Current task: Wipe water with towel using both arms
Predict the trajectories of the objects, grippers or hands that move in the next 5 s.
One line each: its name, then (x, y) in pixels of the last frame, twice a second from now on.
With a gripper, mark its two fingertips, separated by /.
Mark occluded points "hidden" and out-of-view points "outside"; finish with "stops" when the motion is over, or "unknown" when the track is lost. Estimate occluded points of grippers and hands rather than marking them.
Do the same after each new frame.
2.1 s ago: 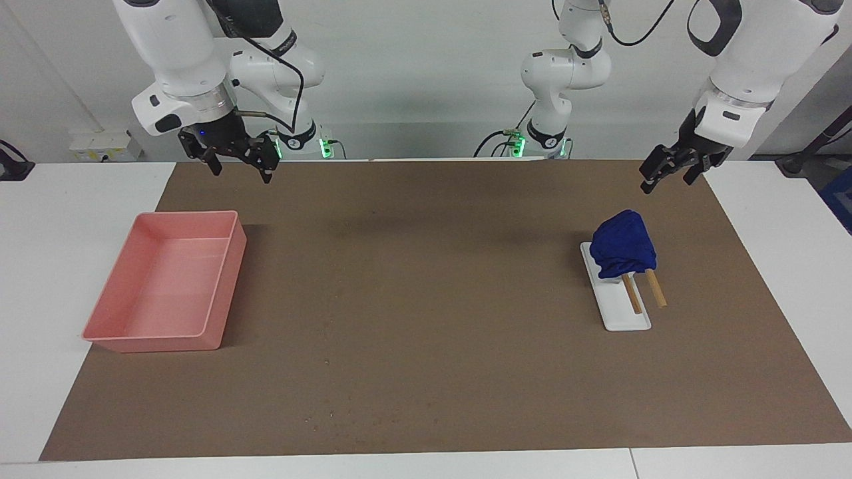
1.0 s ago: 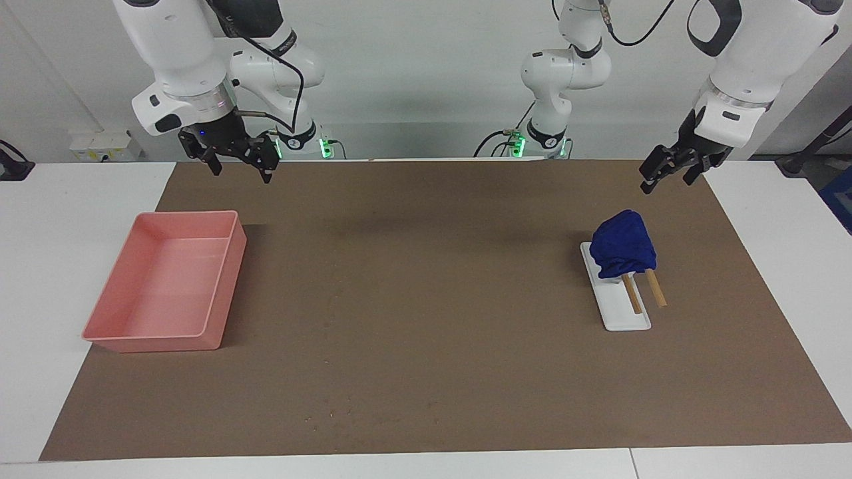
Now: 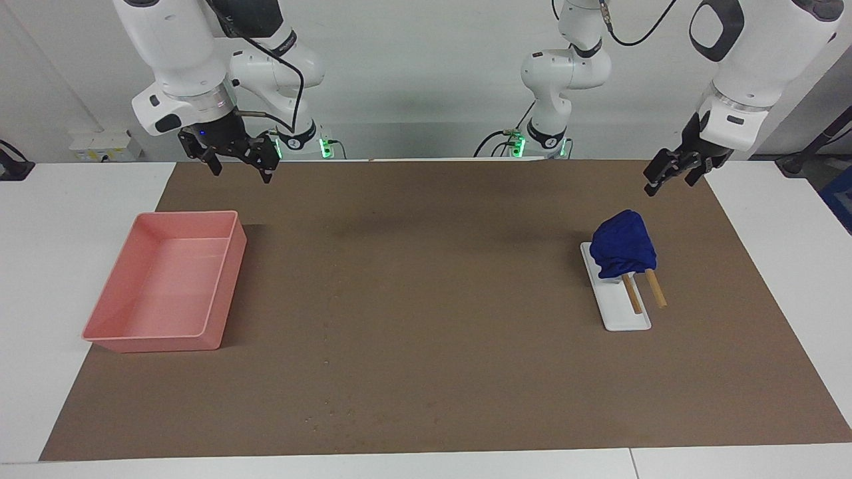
robot's left gripper: (653, 193)/(691, 183) (654, 218)/(687, 207) (634, 244)/(665, 233) (627, 252)/(653, 242) (633, 249)/(645, 243) (654, 218)/(654, 218) (661, 194)/(661, 194) (657, 219)/(665, 215) (637, 245)/(667, 230) (627, 252)/(657, 240) (634, 249)/(646, 245)

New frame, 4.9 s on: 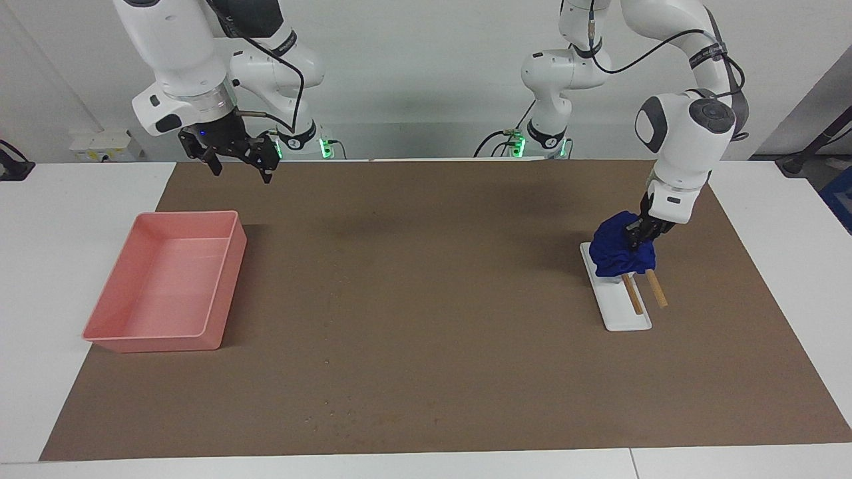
blue towel: (622, 245) (623, 246) (623, 246) (623, 246) (623, 246) (623, 244) (628, 243) (637, 241) (624, 227) (589, 222) (548, 223)
robot's left gripper: (634, 250)/(646, 245) (646, 234)/(648, 233) (654, 232)/(656, 231) (636, 259)/(665, 247) (621, 260)/(652, 247) (630, 257)/(646, 250) (635, 253)/(648, 247) (647, 240)/(656, 236) (641, 220)/(648, 214) (602, 215)/(606, 207) (566, 214)/(566, 206)

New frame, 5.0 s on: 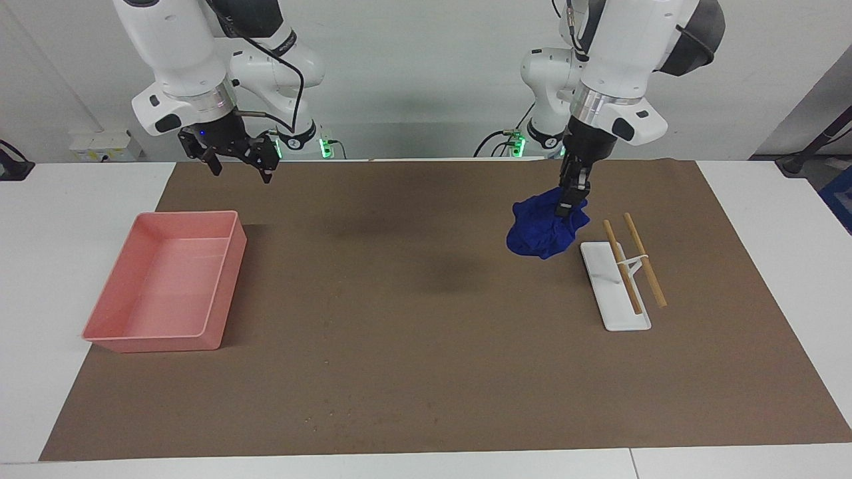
blue towel: (545, 224) (479, 218) (417, 194) (397, 177) (391, 173) (386, 177) (365, 212) (338, 262) (321, 322) (317, 364) (319, 347)
robot's left gripper: (562, 214)/(561, 206) (497, 206)/(493, 199) (430, 179)/(427, 173) (385, 152)/(382, 148) (389, 154)/(385, 150) (387, 154)/(384, 151) (393, 155)/(384, 142) (485, 193)/(474, 169) (608, 220)/(575, 195) (670, 225)/(626, 203) (672, 225)/(628, 203)
robot's right gripper: (221, 172)/(267, 179) (236, 175)/(277, 184) (317, 176)/(333, 196) (378, 179)/(387, 203) (386, 189)/(388, 199) (380, 195)/(380, 198) (355, 205)/(355, 208) (332, 249)/(332, 252) (311, 340)/(312, 342) (317, 359)/(318, 362) (324, 333)/(325, 335)

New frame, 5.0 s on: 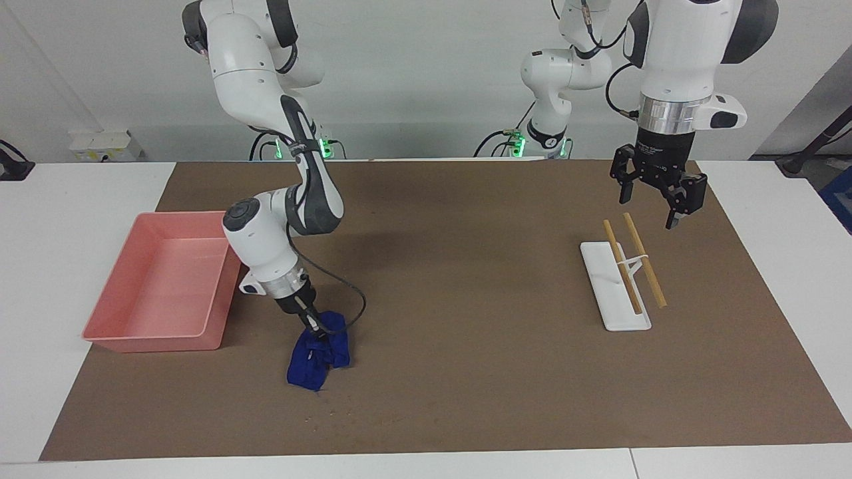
blue towel: (318, 350) (333, 304) (337, 265) (338, 232) (328, 227) (305, 235) (244, 234) (180, 244) (162, 264) (172, 267) (178, 267)
robot's left gripper: (672, 225)/(628, 203) (672, 225)/(628, 203) (672, 225)/(628, 203) (672, 225)/(628, 203) (672, 225)/(628, 203) (672, 225)/(628, 203) (672, 225)/(628, 203) (667, 226)/(624, 203) (673, 228)/(637, 202) (692, 225)/(677, 194) (681, 211)/(695, 183)
robot's right gripper: (324, 335)/(325, 338) (339, 292)/(341, 294) (344, 243)/(346, 245) (337, 218)/(340, 220) (320, 217)/(323, 218) (299, 225)/(302, 227) (230, 223)/(233, 225) (147, 233)/(151, 235) (152, 256)/(156, 257) (177, 259)/(180, 260) (182, 256)/(201, 259)

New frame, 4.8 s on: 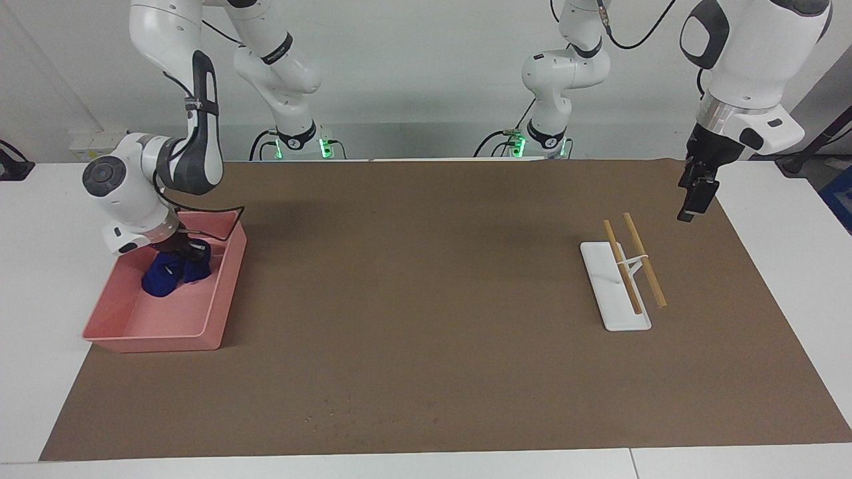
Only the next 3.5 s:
robot's left gripper: (687, 218)/(686, 187) (686, 196)/(713, 174) (684, 185)/(721, 169) (677, 170)/(721, 161) (662, 168)/(706, 161) (637, 165)/(679, 163) (633, 165)/(677, 163) (629, 163)/(673, 163)
robot's right gripper: (191, 260)/(196, 261) (166, 248)/(201, 254) (227, 220)/(266, 228) (227, 205)/(270, 213) (202, 187)/(247, 196) (193, 177)/(239, 186) (197, 168)/(243, 177) (196, 169)/(241, 177)

